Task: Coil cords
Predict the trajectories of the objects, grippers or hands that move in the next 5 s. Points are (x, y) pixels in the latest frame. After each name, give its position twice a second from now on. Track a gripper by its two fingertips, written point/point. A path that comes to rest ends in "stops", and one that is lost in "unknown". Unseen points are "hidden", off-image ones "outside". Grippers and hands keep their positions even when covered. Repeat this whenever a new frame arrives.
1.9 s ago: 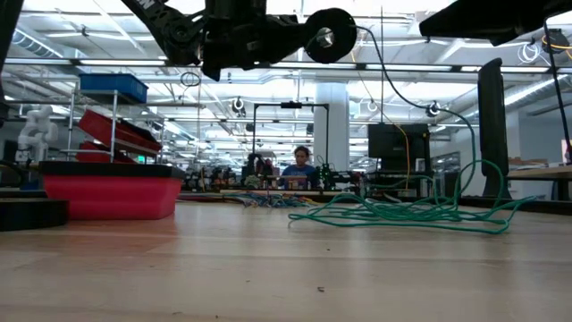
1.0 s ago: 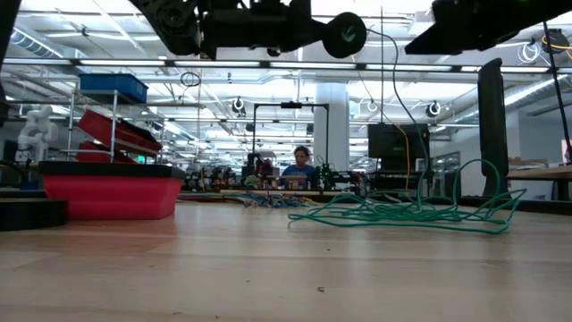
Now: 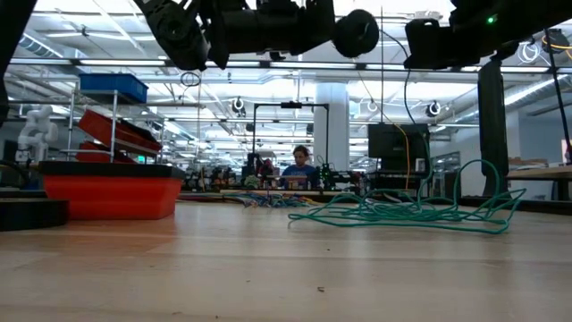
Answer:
black spool: (356, 33) (357, 25) (358, 18) (360, 13) (363, 19) (366, 24) (369, 29) (371, 26) (368, 26) (369, 21) (367, 18)
robot's left gripper: (344, 27)/(344, 27) (347, 15)/(347, 15) (346, 5)/(346, 5) (346, 5)/(346, 5) (348, 7)/(348, 7) (355, 19)/(355, 19) (356, 23)/(356, 23) (360, 20)/(360, 20) (356, 24)/(356, 24) (357, 20)/(357, 20) (355, 14)/(355, 14)
robot's right gripper: (407, 65)/(415, 64) (406, 74)/(407, 74) (398, 89)/(401, 89) (400, 89)/(400, 89) (391, 95)/(391, 95) (366, 92)/(366, 92) (397, 83)/(403, 84) (428, 78)/(431, 80) (434, 71)/(437, 73) (422, 79)/(425, 79) (417, 87)/(417, 87)

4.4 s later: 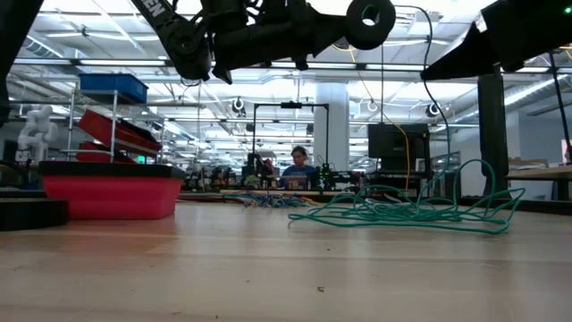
black spool: (369, 21) (367, 18) (366, 20) (369, 27) (374, 34) (380, 42) (373, 33) (366, 23) (360, 11) (349, 5) (339, 9)
robot's left gripper: (357, 20)/(357, 20) (356, 16)/(356, 16) (351, 16)/(351, 16) (361, 42)/(361, 42) (364, 42)/(364, 42) (366, 38)/(366, 38) (359, 32)/(359, 32) (354, 20)/(354, 20) (348, 9)/(348, 9) outside outside
robot's right gripper: (423, 76)/(427, 76) (420, 82)/(420, 82) (392, 114)/(392, 114) (359, 98)/(359, 98) (363, 105)/(363, 105) (390, 108)/(390, 108) (395, 111)/(395, 111) (382, 103)/(382, 103) (356, 106)/(356, 106) (341, 96)/(341, 96) (327, 97)/(327, 97)

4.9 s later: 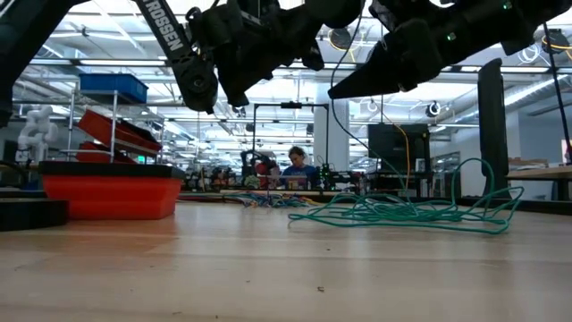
black spool: (335, 6) (355, 19) (368, 37) (366, 59) (361, 69) (359, 72) (358, 78) (360, 84) stops
robot's left gripper: outside (345, 8)/(345, 8) (356, 31)/(356, 31) (349, 50)/(349, 50) (346, 57)/(346, 57) (344, 57)/(344, 57) (348, 66)/(348, 66) (351, 73)/(351, 73) stops
robot's right gripper: (331, 95)/(331, 95) (322, 117)/(322, 117) (333, 123)/(333, 123) (336, 126)/(336, 126) (337, 135)/(337, 135) (334, 127)/(334, 127) (344, 116)/(344, 116) (350, 122)/(350, 122) (352, 98)/(352, 98) (353, 93)/(353, 93) (358, 104)/(358, 104)

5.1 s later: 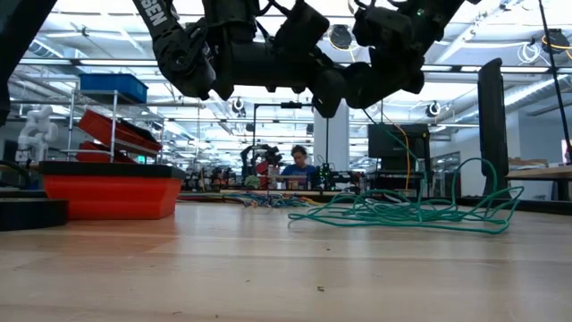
black spool: (362, 86) (365, 84) (369, 82) (375, 77) (378, 61) (372, 53) (369, 56) stops
robot's left gripper: (354, 69)/(354, 69) (356, 69)/(356, 69) (360, 70)/(360, 70) (365, 65)/(365, 65) (369, 45)/(369, 45) (358, 47)/(358, 47) stops
robot's right gripper: (361, 107)/(361, 107) (365, 110)/(365, 110) (392, 100)/(392, 100) (406, 121)/(406, 121) (398, 141)/(398, 141) (377, 124)/(377, 124) (383, 120)/(384, 121) (411, 104)/(412, 105) (417, 105)/(418, 106) (426, 94)/(428, 95) (431, 86)/(432, 86)

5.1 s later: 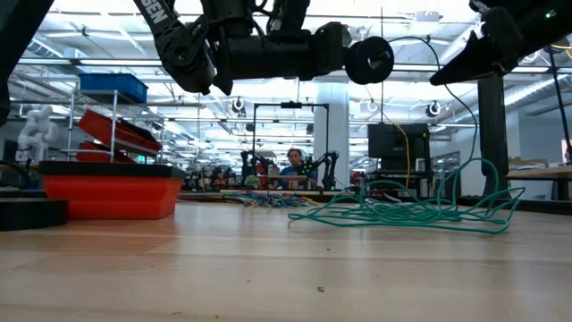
black spool: (369, 61) (369, 62) (371, 60) (374, 46) (369, 55) (364, 67) (360, 81) (354, 99) (355, 103) (358, 104) (360, 102)
robot's left gripper: (358, 53)/(358, 53) (358, 54)/(358, 54) (359, 53)/(359, 53) (362, 39)/(362, 39) (359, 45)/(359, 45) (352, 56)/(352, 56) (350, 66)/(350, 66) (347, 88)/(347, 88) (345, 93)/(345, 93) (349, 91)/(349, 91) (354, 88)/(354, 88)
robot's right gripper: (432, 82)/(433, 82) (435, 75)/(436, 76) (437, 88)/(437, 88) (410, 99)/(410, 99) (355, 101)/(355, 101) (353, 96)/(353, 96) (350, 92)/(350, 92) (340, 88)/(340, 88) (352, 89)/(352, 89) (382, 97)/(382, 97) (392, 115)/(392, 115)

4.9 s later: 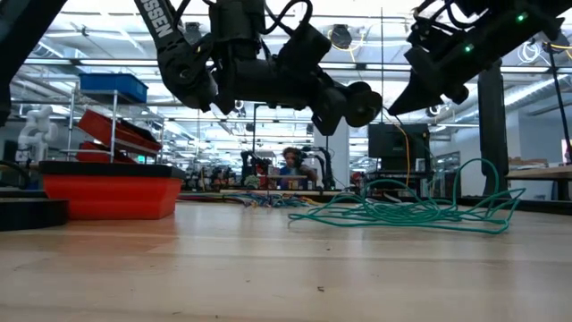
black spool: (360, 105) (361, 94) (361, 83) (362, 72) (362, 68) (357, 79) (357, 83) (350, 91) (351, 105) (356, 115) (359, 118)
robot's left gripper: (354, 89)/(354, 89) (356, 83)/(356, 83) (354, 62)/(354, 62) (352, 60)/(352, 60) (353, 58)/(353, 58) (348, 69)/(348, 69) (344, 73)/(344, 73) (340, 80)/(340, 80) (345, 96)/(345, 96) (349, 106)/(349, 106) (358, 100)/(358, 100)
robot's right gripper: (391, 114)/(391, 114) (394, 117)/(395, 117) (396, 122)/(396, 122) (397, 122)/(397, 122) (363, 127)/(363, 127) (346, 111)/(346, 111) (341, 103)/(341, 103) (339, 89)/(339, 89) (337, 89)/(337, 89) (356, 102)/(356, 102) (379, 109)/(379, 109)

